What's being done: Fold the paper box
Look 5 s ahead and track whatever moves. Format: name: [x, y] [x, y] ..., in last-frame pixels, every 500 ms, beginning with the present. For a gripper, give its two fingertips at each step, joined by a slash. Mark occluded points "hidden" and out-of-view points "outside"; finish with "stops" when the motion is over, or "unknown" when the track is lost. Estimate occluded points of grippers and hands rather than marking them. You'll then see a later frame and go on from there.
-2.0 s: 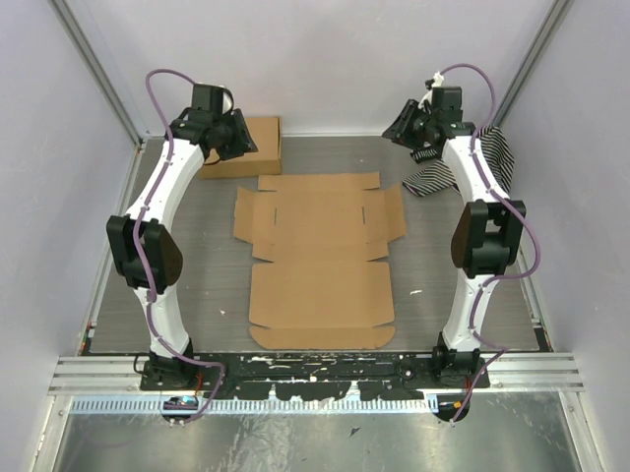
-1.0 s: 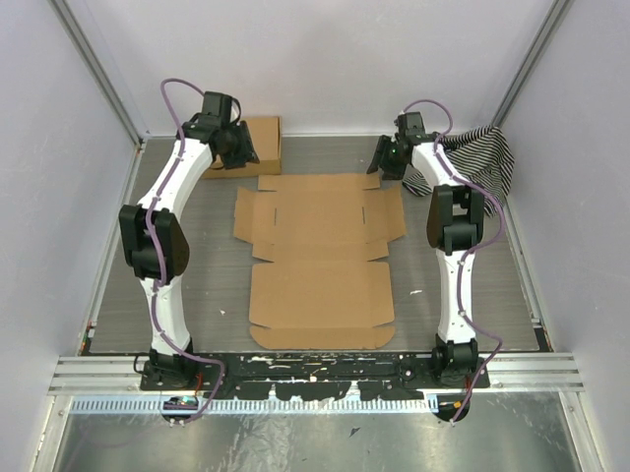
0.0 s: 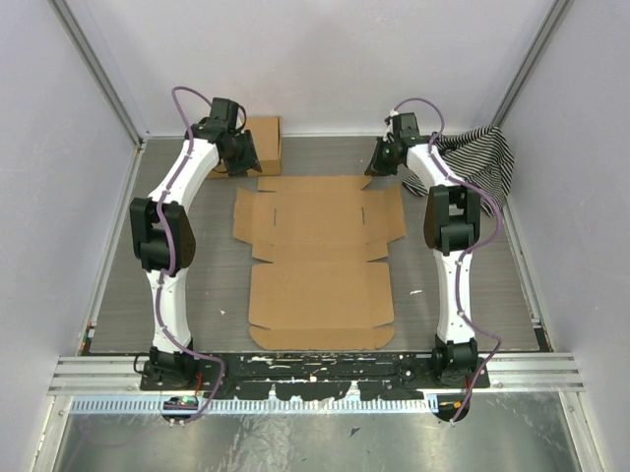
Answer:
unfolded brown cardboard box: [320, 262] [324, 271] [325, 274] [324, 273] [325, 273] [326, 273] [324, 272] stops
robot's left gripper: [246, 174]/[259, 170] [248, 180]/[261, 175] [252, 191]/[263, 186] [260, 188]/[273, 182] [257, 196]/[270, 190] [256, 197]/[269, 192] [263, 196]/[269, 193] [283, 181]/[289, 178] [289, 193]/[295, 190] [289, 194]/[295, 190] [283, 195]/[292, 191]
robot's right gripper: [366, 174]/[366, 174] [368, 176]/[368, 176] [368, 181]/[368, 181] [366, 180]/[366, 180] [368, 182]/[368, 182] [369, 181]/[369, 181] [370, 182]/[371, 182] [369, 182]/[370, 182] [360, 182]/[367, 184] [348, 183]/[355, 186] [348, 185]/[356, 188]

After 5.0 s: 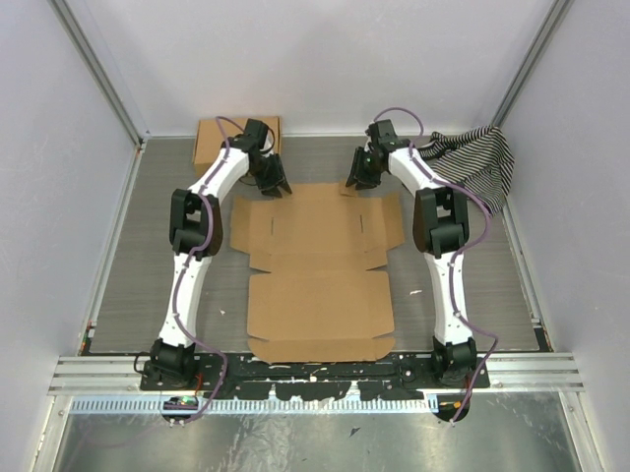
robot's left gripper: [280, 196]/[289, 192] [263, 182]/[275, 178] [238, 232]/[252, 227] [239, 255]/[254, 249] [243, 260]/[257, 255] [261, 256]/[274, 253] [271, 254]/[284, 250] stops
robot's right gripper: [348, 185]/[356, 188] [352, 186]/[360, 188] [367, 198]/[383, 203] [371, 250]/[388, 255] [369, 252]/[386, 256] [366, 249]/[382, 253] [351, 245]/[367, 247] [366, 241]/[386, 246] [368, 253]/[387, 257] [351, 251]/[368, 253] [335, 256]/[351, 257]

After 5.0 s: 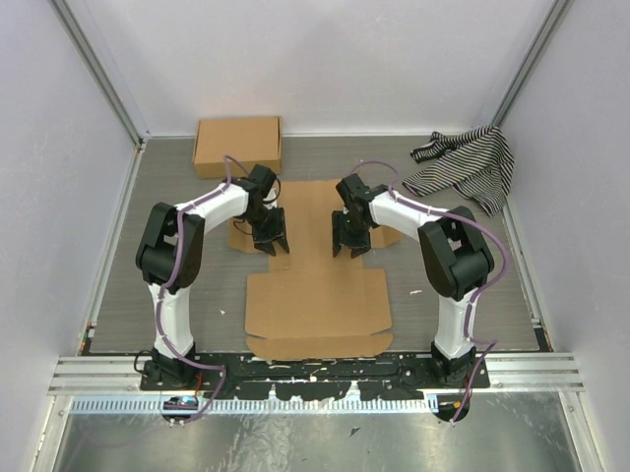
unfolded brown cardboard box: [316, 267] [316, 267] [316, 267] [316, 267] [316, 263] [316, 228] [317, 228] [320, 228] [319, 230] stops
robot's left gripper: [275, 254]/[288, 251] [265, 189]/[278, 185] [259, 192]/[271, 189] [264, 184]/[267, 183] [263, 175]/[263, 175] [267, 142]/[267, 142] [273, 141]/[273, 141] [279, 142]/[279, 142] [279, 144]/[279, 144] [282, 145]/[282, 145] [273, 147]/[283, 151]
robot's right gripper: [335, 256]/[351, 257] [344, 210]/[361, 211] [371, 190]/[388, 193] [372, 191]/[388, 194] [372, 182]/[389, 185] [373, 159]/[390, 162] [386, 139]/[404, 143] [385, 146]/[400, 150] [389, 162]/[399, 165] [384, 169]/[392, 172] [389, 176]/[389, 176]

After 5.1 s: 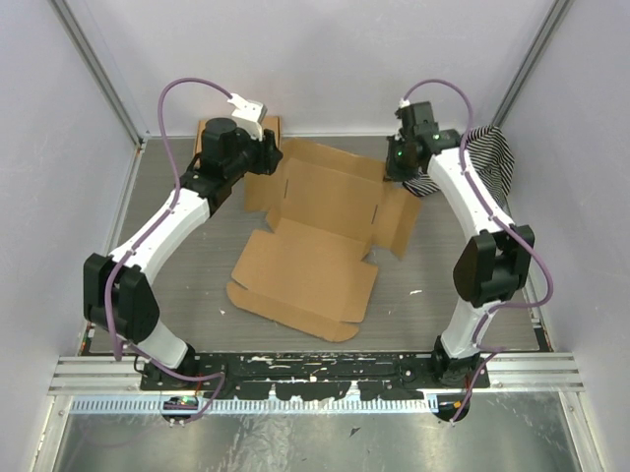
unfolded brown cardboard box: [318, 234] [322, 219] [325, 215] [327, 214] [324, 215] [322, 216] [318, 219] [310, 226] [309, 227] [304, 237] [303, 238]
robot's left gripper: [266, 149]/[282, 154] [245, 146]/[265, 150] [252, 154]/[268, 158] [254, 149]/[269, 152] [263, 161]/[274, 163] [265, 163]/[265, 163] [263, 171]/[263, 171] [265, 167]/[265, 167] [264, 168]/[264, 168] [263, 172]/[263, 172] [262, 174]/[262, 174]
robot's right gripper: [385, 179]/[386, 179] [383, 164]/[383, 164] [382, 160]/[382, 160] [378, 160]/[378, 160] [373, 160]/[374, 160] [361, 155]/[373, 156] [425, 135]/[435, 139] [403, 164]/[410, 165] [388, 184]/[394, 184] [364, 194]/[369, 191] [364, 195]/[370, 192]

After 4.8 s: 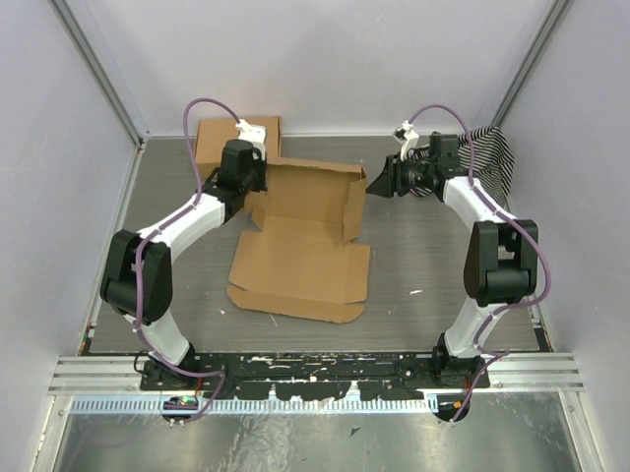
unfolded brown cardboard box: [302, 237] [304, 240] [301, 245] [299, 246] [303, 244] [307, 242] [309, 240] [314, 236] [334, 229] [343, 231] [342, 231]
robot's left gripper: [262, 173]/[262, 173] [260, 179]/[260, 179] [255, 189]/[255, 189] [258, 187]/[258, 187] [260, 188]/[260, 188] [261, 187]/[261, 187] [260, 188]/[260, 188] [254, 188]/[260, 189] [213, 159]/[239, 159] [232, 186]/[245, 184] [254, 181]/[262, 179]
robot's right gripper: [367, 190]/[373, 187] [358, 205]/[366, 201] [357, 210]/[371, 205] [346, 214]/[360, 207] [347, 215]/[356, 213] [356, 212]/[363, 212] [357, 212]/[358, 212] [367, 213]/[368, 213] [385, 210]/[386, 210] [400, 207]/[401, 207] [392, 205]/[393, 205]

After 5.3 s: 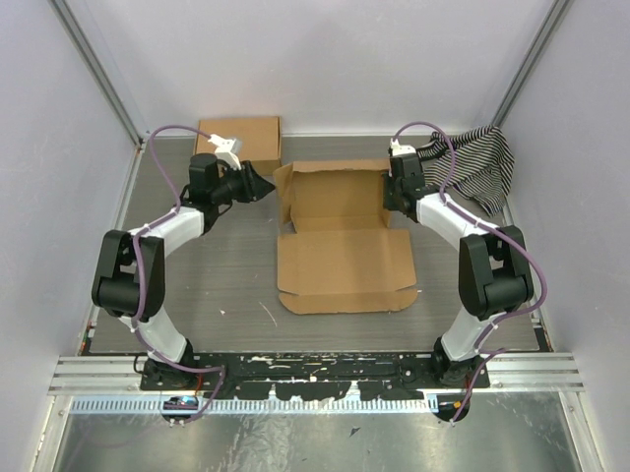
robot's left gripper: [267, 185]/[274, 185] [282, 196]/[289, 196] [289, 192]/[294, 193] [292, 190]/[295, 191] [250, 183]/[264, 185] [247, 178]/[254, 177] [266, 182]/[270, 181] [279, 187]/[282, 187] [283, 189]/[286, 189] [287, 196]/[291, 197] [287, 199]/[294, 200]

